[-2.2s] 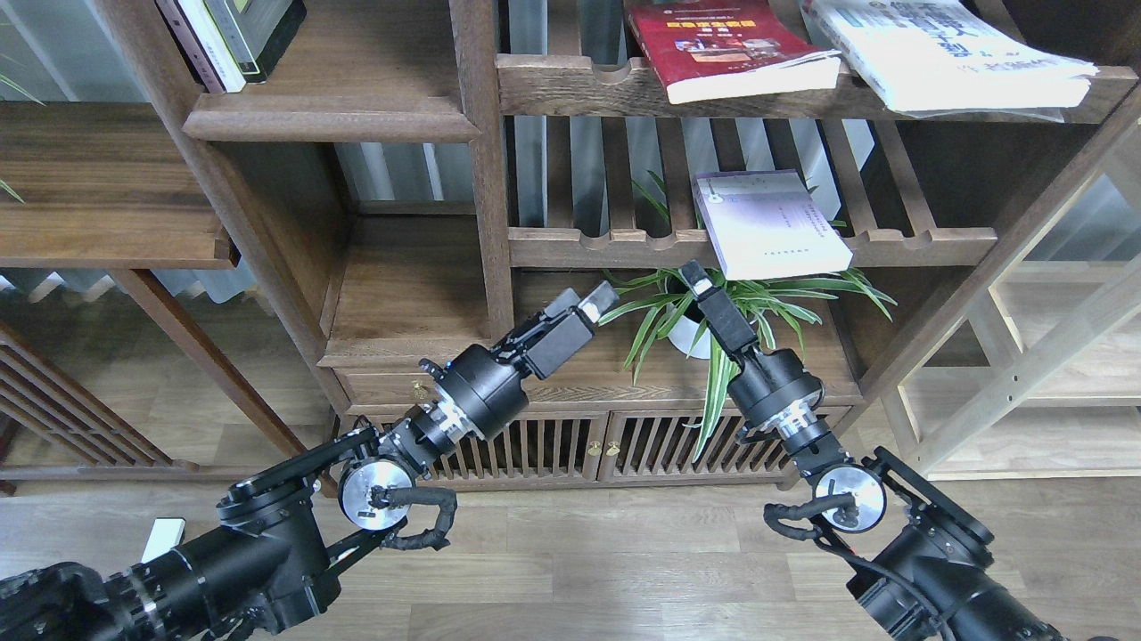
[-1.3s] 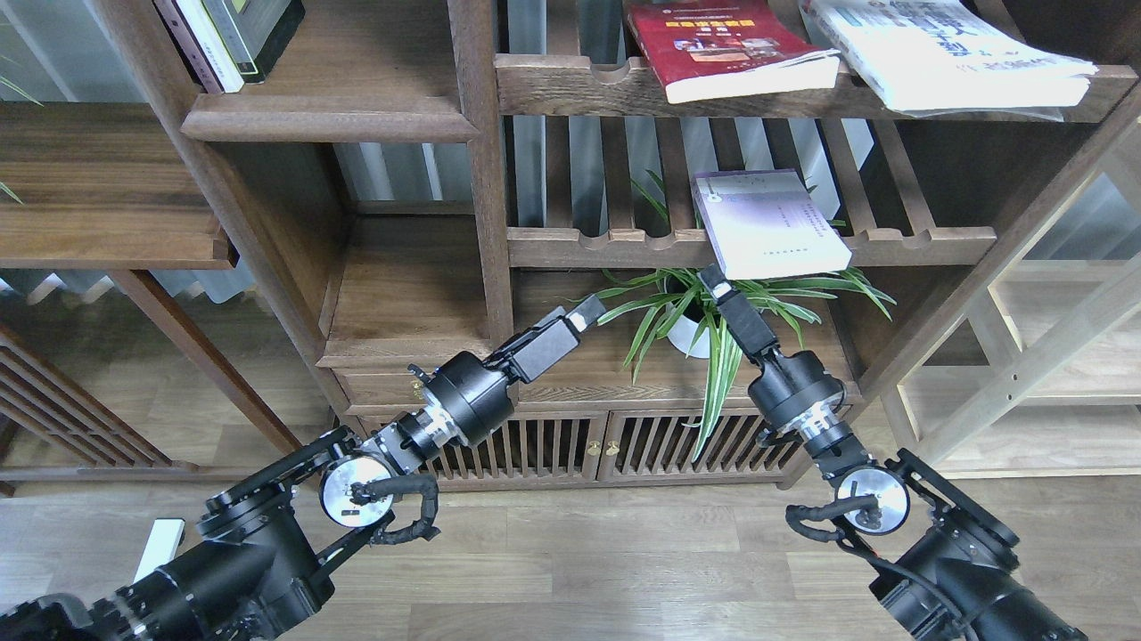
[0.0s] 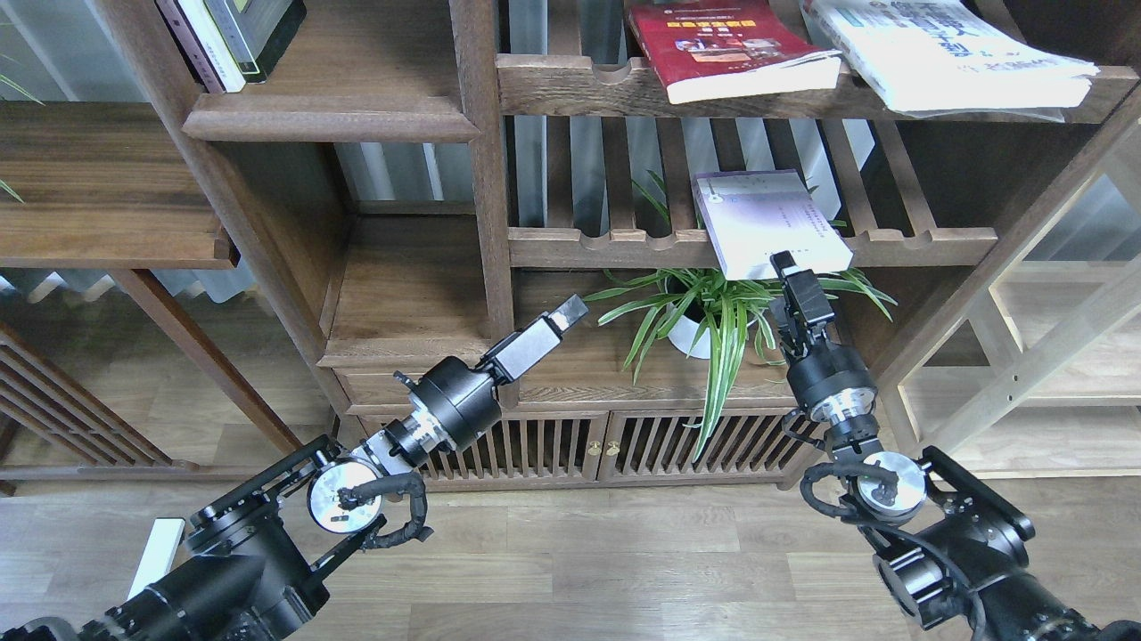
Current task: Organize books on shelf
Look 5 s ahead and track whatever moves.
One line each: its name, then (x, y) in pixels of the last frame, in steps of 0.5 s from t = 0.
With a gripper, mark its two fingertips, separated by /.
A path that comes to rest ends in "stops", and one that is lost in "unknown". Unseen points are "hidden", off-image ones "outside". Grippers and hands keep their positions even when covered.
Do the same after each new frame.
pale lilac book: (770, 224) (770, 224) (770, 224) (770, 224) (770, 224) (770, 224) (773, 212) (752, 224) (719, 240) (666, 257) (620, 269)
robot's left gripper: (552, 282)/(601, 351) (547, 284)/(598, 352) (545, 290)/(595, 357) (543, 294)/(594, 361) (542, 299)/(593, 366) (540, 299)/(590, 365) (536, 300)/(586, 366) (529, 283)/(582, 348) (528, 267)/(582, 332) (531, 267)/(586, 331) (551, 294)/(605, 358)
robot's right gripper: (816, 277)/(746, 300) (807, 263)/(739, 286) (815, 268)/(748, 282) (817, 258)/(752, 272) (804, 252)/(743, 266) (788, 246)/(749, 254) (781, 237)/(772, 239) (782, 253)/(778, 254) (738, 270)/(735, 271) (678, 287)/(675, 288) (636, 295)/(633, 297)

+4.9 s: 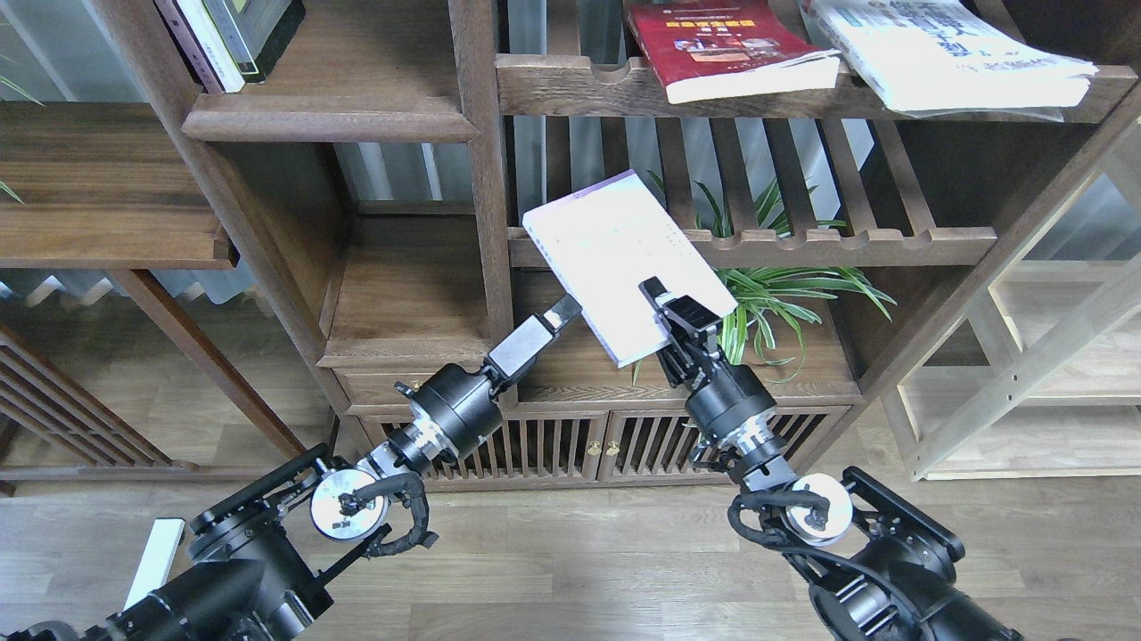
pale lilac book: (628, 267) (583, 276) (568, 289) (558, 299) (555, 297) (550, 295) (547, 293) (548, 288) (551, 291) (548, 296) (491, 304)
robot's left gripper: (549, 290)/(602, 355) (543, 286)/(602, 345) (550, 284)/(608, 343) (545, 283)/(603, 340) (543, 278)/(596, 328) (544, 284)/(578, 312) (545, 280)/(567, 297) (555, 284)/(558, 287) (555, 283)/(557, 284) (562, 300)/(565, 302) (502, 306)/(505, 308)
robot's right gripper: (645, 295)/(642, 296) (603, 304)/(600, 306) (581, 323)/(578, 325) (579, 324)/(576, 326) (572, 324)/(568, 326) (566, 324)/(563, 326) (565, 323)/(561, 326) (566, 323)/(554, 331) (580, 317)/(525, 359) (619, 292)/(558, 332) (660, 292)/(598, 327)

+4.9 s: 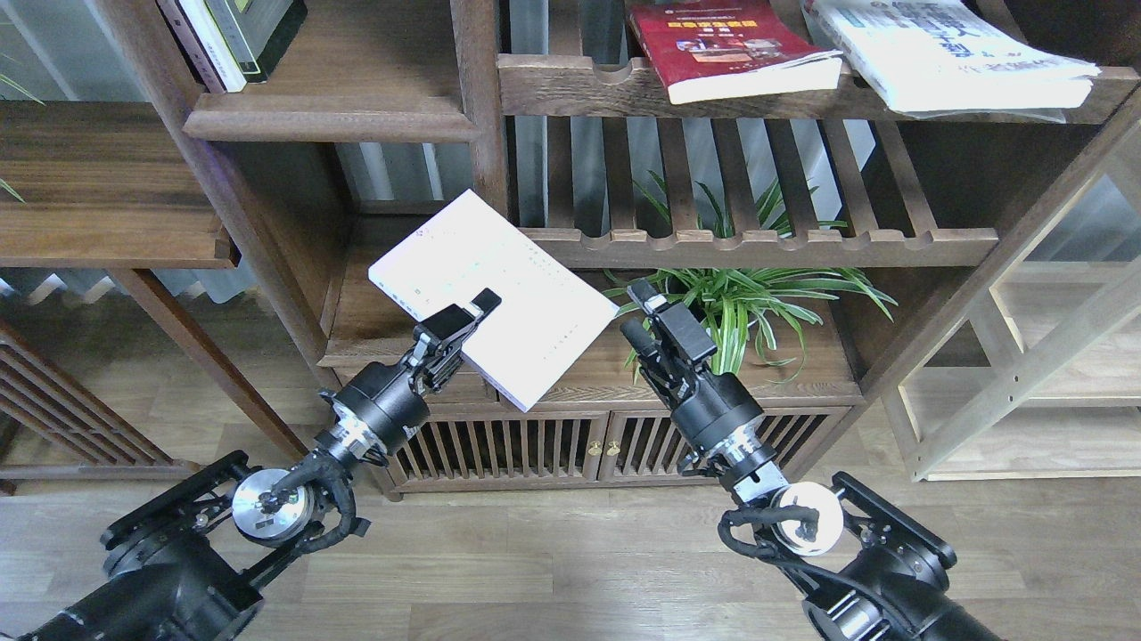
pale lilac book: (492, 299) (478, 344) (370, 263) (217, 145) (175, 73) (282, 55) (263, 41) (245, 32) (331, 22) (325, 30) (295, 28)
robot's left gripper: (507, 303)/(510, 306) (488, 350)/(490, 353) (400, 285)/(402, 289) (227, 145)/(229, 149) (157, 35)/(160, 42) outside/(291, 4) outside outside outside outside outside
robot's right gripper: (657, 293)/(596, 328) (685, 287)/(623, 319) (705, 273)/(644, 304) (710, 271)/(649, 305) (701, 276)/(642, 312) (702, 274)/(643, 311) (695, 246)/(635, 284) (683, 233)/(625, 277) (713, 230)/(654, 273) (725, 225)/(666, 267) (732, 215)/(671, 256)

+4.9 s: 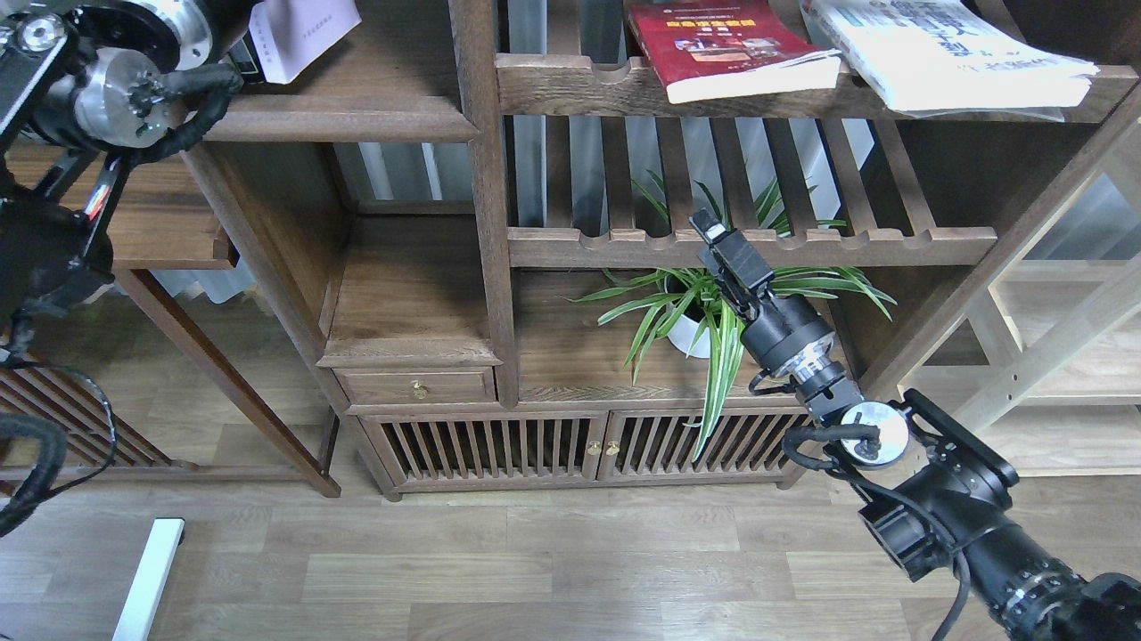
pale lilac book: (300, 28) (271, 23) (272, 22) (277, 22) (288, 27) (284, 31) (282, 36) stops

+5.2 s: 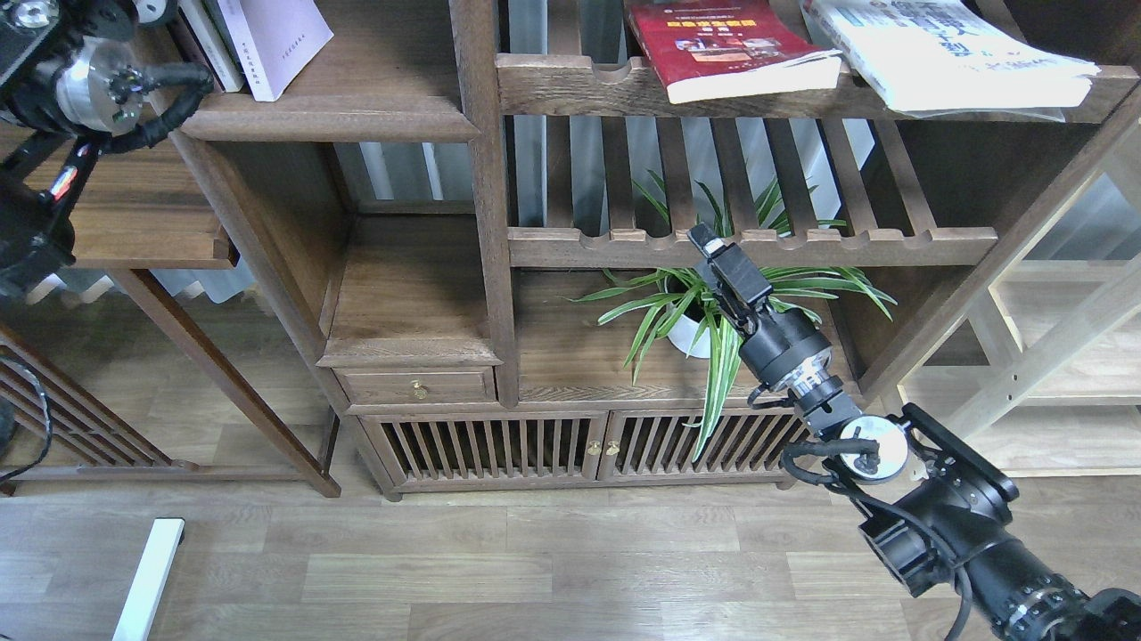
robot's left gripper: outside outside outside outside outside (140, 19)/(252, 96) (254, 177)/(349, 225) (429, 236)/(503, 295) (456, 247)/(528, 308) stops
robot's right gripper: (731, 229)/(670, 271) (718, 238)/(659, 281) (731, 237)/(671, 280) (744, 239)/(685, 281) (771, 216)/(707, 248) (840, 215)/(772, 236) (875, 211)/(806, 225) (941, 153)/(863, 165) (969, 123)/(884, 137) (988, 110)/(903, 124) (998, 76)/(913, 91)

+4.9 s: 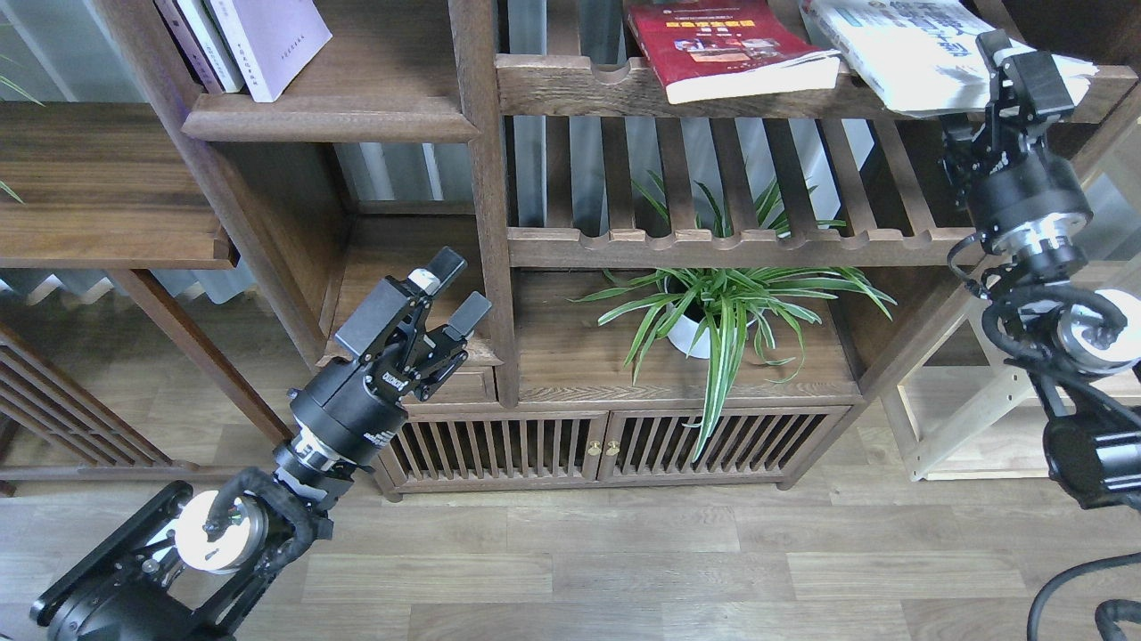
white book with blue Chinese title: (945, 50) (945, 50) (947, 47) (951, 43) (963, 33) (984, 27) (1016, 35) (1040, 70) (1064, 134) (1079, 193) (1013, 299)
robot's left gripper: (456, 251)/(527, 313) (451, 253)/(522, 314) (452, 259)/(523, 320) (452, 260)/(522, 320) (442, 254)/(513, 314) (443, 255)/(513, 315) (448, 246)/(521, 308) (456, 234)/(530, 299) (484, 216)/(560, 285) (507, 224)/(581, 296) (561, 261)/(630, 338)
robot's right gripper: (999, 77)/(913, 92) (991, 72)/(915, 84) (988, 68)/(916, 79) (995, 49)/(928, 60) (957, 57)/(942, 59) (985, 26)/(981, 27) (1012, 37)/(1008, 38) (1062, 95)/(1056, 96) (1106, 175)/(1100, 175) (1087, 273)/(1082, 273) (1013, 332)/(1009, 333)

